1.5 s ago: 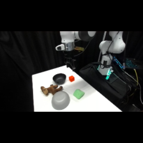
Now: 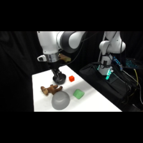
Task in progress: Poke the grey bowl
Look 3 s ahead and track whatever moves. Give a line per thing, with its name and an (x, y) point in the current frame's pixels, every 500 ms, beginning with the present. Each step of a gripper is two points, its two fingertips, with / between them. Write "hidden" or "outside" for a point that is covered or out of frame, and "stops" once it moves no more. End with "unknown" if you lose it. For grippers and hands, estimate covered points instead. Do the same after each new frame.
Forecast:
black robot gripper: (57, 78)/(60, 83) (55, 83)/(57, 86) (55, 89)/(55, 90) (57, 94)/(57, 94) (59, 96)/(60, 97) (59, 95)/(59, 96) (58, 88)/(60, 90)

